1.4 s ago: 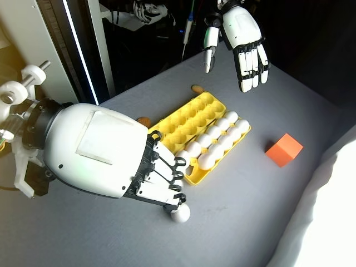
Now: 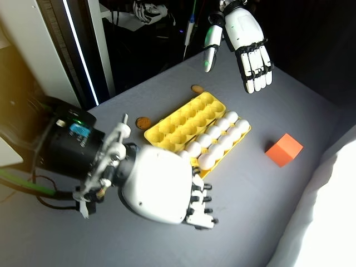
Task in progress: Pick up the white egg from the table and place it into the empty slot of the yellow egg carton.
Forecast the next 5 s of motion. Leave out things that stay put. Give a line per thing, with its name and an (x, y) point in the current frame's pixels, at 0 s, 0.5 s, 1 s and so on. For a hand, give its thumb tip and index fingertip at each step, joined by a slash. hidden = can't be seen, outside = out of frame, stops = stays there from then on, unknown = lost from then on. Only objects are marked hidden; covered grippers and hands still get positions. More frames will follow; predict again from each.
left robot hand: (172, 186)/(200, 190) (179, 199)/(205, 202) (178, 205)/(200, 207) (177, 203)/(201, 204) (173, 207)/(196, 209) (171, 209)/(192, 212) (170, 210)/(190, 213) (173, 208)/(192, 211) (175, 206)/(194, 209) (178, 204)/(196, 206) (191, 177)/(207, 179)

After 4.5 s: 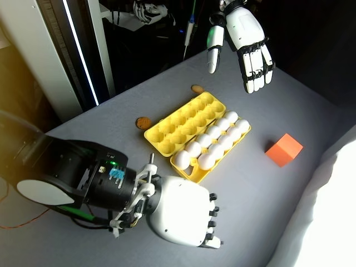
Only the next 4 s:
left robot hand: (178, 204)/(196, 206) (191, 177)/(207, 179) (192, 166)/(207, 168) (189, 166)/(204, 168) (190, 166)/(206, 168) (192, 166)/(219, 165) (195, 163)/(230, 161) (182, 162)/(219, 162) (159, 164)/(196, 167)

